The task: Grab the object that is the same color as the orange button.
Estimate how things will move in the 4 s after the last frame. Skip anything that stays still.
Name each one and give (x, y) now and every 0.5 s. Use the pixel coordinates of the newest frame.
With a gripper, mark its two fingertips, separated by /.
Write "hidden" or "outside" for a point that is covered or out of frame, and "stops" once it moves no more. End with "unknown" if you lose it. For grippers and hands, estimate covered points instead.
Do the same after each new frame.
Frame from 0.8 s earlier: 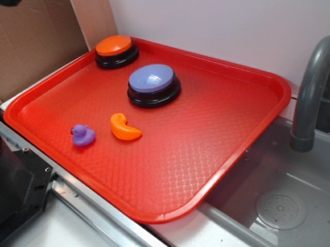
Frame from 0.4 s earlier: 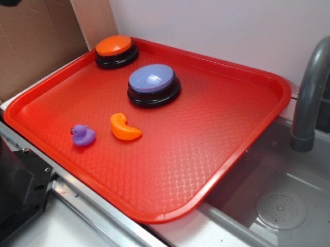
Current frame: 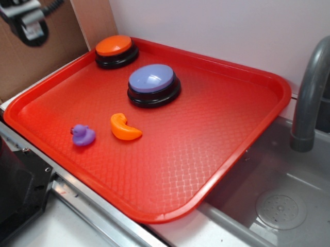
orange toy shrimp: (124, 129) (124, 129) (124, 129) (124, 129) (123, 130) (120, 133) (117, 135) (119, 127) (116, 108)
robot's right gripper: (27, 25)/(44, 39) (93, 71)/(87, 96) (133, 101)/(115, 129) (134, 118)/(115, 148) (134, 122)/(116, 152) (131, 129)/(117, 152) (132, 134)/(123, 149) (132, 131)/(124, 146) (126, 104)/(125, 117)

